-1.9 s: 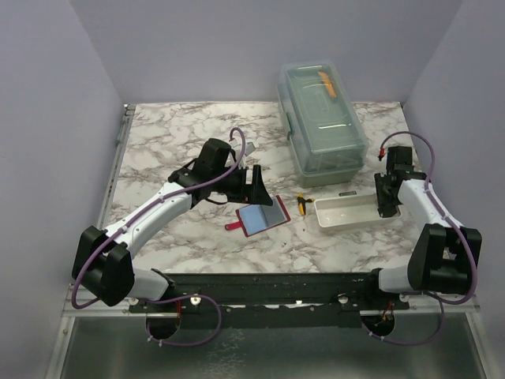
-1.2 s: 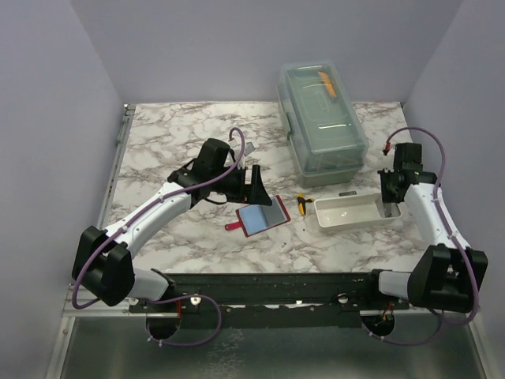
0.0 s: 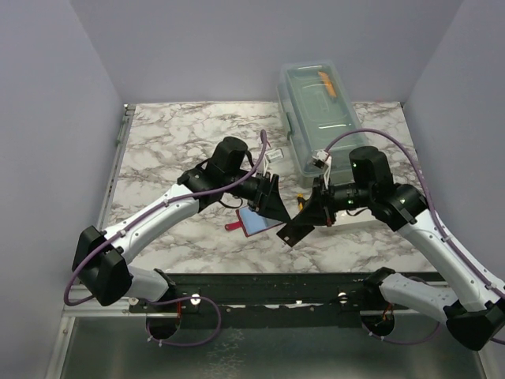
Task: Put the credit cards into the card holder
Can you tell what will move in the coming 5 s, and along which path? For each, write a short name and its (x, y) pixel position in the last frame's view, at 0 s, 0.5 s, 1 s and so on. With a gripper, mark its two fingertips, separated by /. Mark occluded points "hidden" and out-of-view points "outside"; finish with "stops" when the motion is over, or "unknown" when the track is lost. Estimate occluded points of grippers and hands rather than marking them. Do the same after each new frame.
black credit card: (294, 231) (297, 237) (296, 237) (295, 235) (275, 214) (250, 217) (254, 221) (257, 223) (256, 223) (257, 222) (258, 219)
robot's left gripper: (285, 216)/(291, 220) (291, 231)/(292, 234) (292, 232)/(292, 233) (291, 231)/(292, 232) (267, 212)/(267, 212) (246, 217)/(246, 217) (252, 219)/(252, 219) stops
robot's right gripper: (294, 222)/(294, 222) (292, 224)/(292, 224) (289, 224)/(289, 224) (288, 224)/(288, 224) (283, 199)/(298, 191) (277, 202)/(280, 202) (276, 206)/(276, 206) stops

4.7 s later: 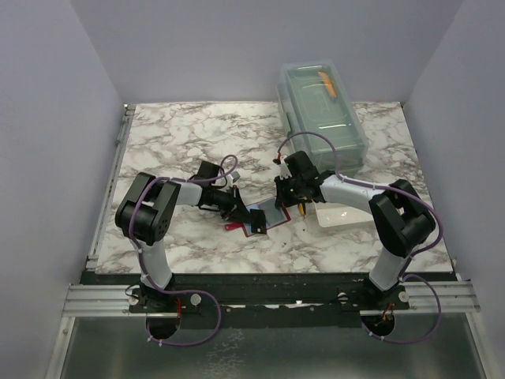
black credit card: (258, 221) (258, 218) (259, 217) (260, 216) (262, 215) (265, 214) (268, 213) stops
robot's left gripper: (254, 220)/(254, 220) (253, 217)/(253, 217) (253, 214)/(253, 214) (256, 216)/(256, 215) (258, 215)/(258, 215) (263, 214)/(263, 214) (264, 214)/(268, 210) (265, 216)/(269, 212) (264, 216)/(270, 210) (264, 218)/(273, 210) (248, 213)/(262, 204)
robot's right gripper: (276, 205)/(276, 205) (276, 205)/(276, 205) (276, 205)/(276, 205) (275, 206)/(276, 205) (283, 204)/(285, 203) (286, 206)/(286, 206) (284, 206)/(284, 206) (281, 208)/(281, 208) (280, 209)/(280, 209) (280, 210)/(280, 210) (279, 193)/(281, 192)

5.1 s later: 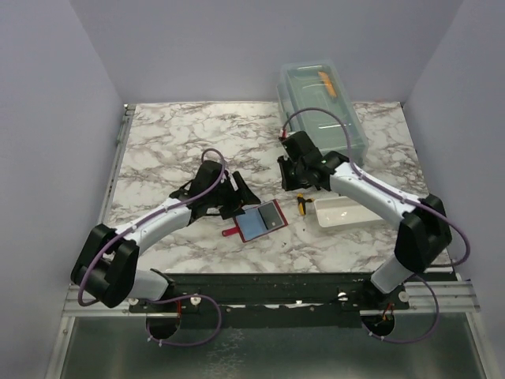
white rectangular tray: (357, 211) (357, 211) (357, 211) (357, 211) (357, 211) (359, 210) (362, 209) (366, 208) stops
robot's left gripper: (245, 211)/(260, 201) (250, 175)/(267, 174) (250, 186)/(269, 189) (249, 189)/(269, 194) stops
robot's right gripper: (284, 185)/(287, 185) (367, 188)/(388, 185) (383, 204)/(402, 200) (383, 204)/(401, 200) (385, 205)/(398, 202) (391, 205)/(396, 204) (394, 204)/(394, 204) (388, 206)/(388, 206) (389, 212)/(390, 211) (391, 211)/(391, 211) (393, 203)/(393, 203)

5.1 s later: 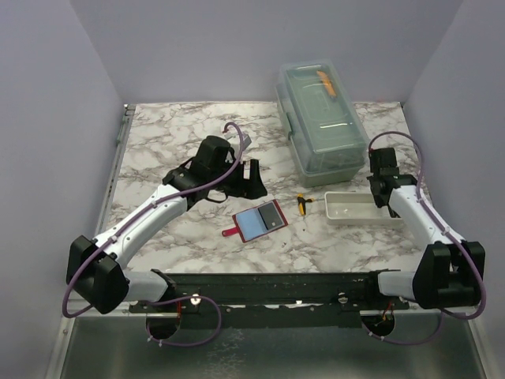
silver credit card: hidden (331, 178) (300, 191) (273, 208) (268, 218) (267, 219) (265, 219) stops
robot's left gripper: (246, 188)/(266, 192) (240, 188)/(258, 187) (230, 217)/(248, 209) (225, 228)/(241, 219) (224, 225)/(243, 218) (224, 225)/(241, 219) (225, 225)/(238, 220) (225, 225)/(238, 221) (225, 226)/(237, 222) (226, 231)/(238, 226) (230, 235)/(237, 232)
robot's right gripper: (391, 201)/(391, 201) (362, 174)/(362, 174) (290, 197)/(290, 197) (271, 211)/(271, 211) (269, 216)/(269, 216) (267, 219)/(267, 219) (264, 220)/(264, 220) (262, 219)/(262, 219) (262, 221)/(266, 221) (266, 221)/(270, 220) (266, 224)/(266, 224)

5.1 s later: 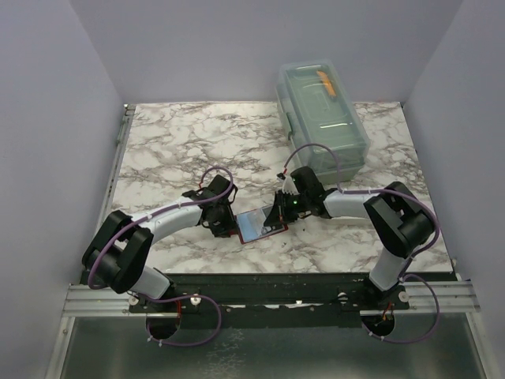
silver credit card: (262, 222) (261, 223) (261, 225) (260, 226) (260, 227) (260, 227) (260, 227) (251, 227) stops
robot's left gripper: (231, 235)/(238, 232) (232, 235)/(238, 232) (234, 235)/(240, 233) (233, 236)/(240, 233) (232, 233)/(246, 227) (236, 229)/(256, 221) (229, 235)/(249, 227) (235, 239)/(245, 235) stops
robot's right gripper: (265, 225)/(265, 225) (259, 228)/(263, 228) (258, 228)/(264, 228) (253, 230)/(263, 228) (264, 222)/(278, 219) (277, 221)/(293, 218) (278, 221)/(296, 221) (270, 224)/(282, 224) (269, 219)/(283, 220) (268, 227)/(284, 229) (264, 220)/(277, 223)

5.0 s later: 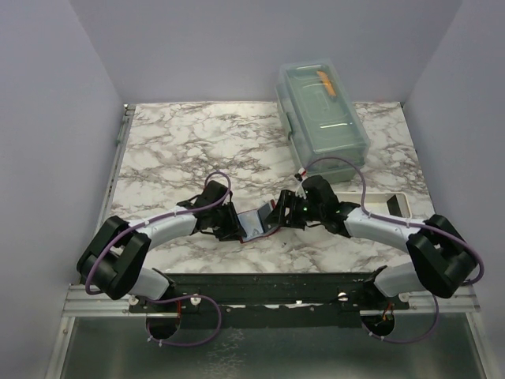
black credit card: (267, 216) (253, 217) hidden hidden hidden hidden hidden hidden hidden hidden hidden
red card holder: (258, 222) (252, 222) (251, 224) stops
robot's left gripper: (239, 237)/(245, 234) (239, 237)/(246, 234) (224, 229)/(236, 221) (218, 237)/(225, 232) (222, 236)/(226, 233) (224, 233)/(225, 233) (231, 224)/(231, 224) (241, 222)/(241, 222) stops
robot's right gripper: (265, 221)/(277, 224) (250, 224)/(260, 226) (248, 224)/(255, 225) (249, 229)/(252, 229) (250, 231)/(252, 231) (251, 231)/(252, 231) (250, 224)/(252, 224) stops

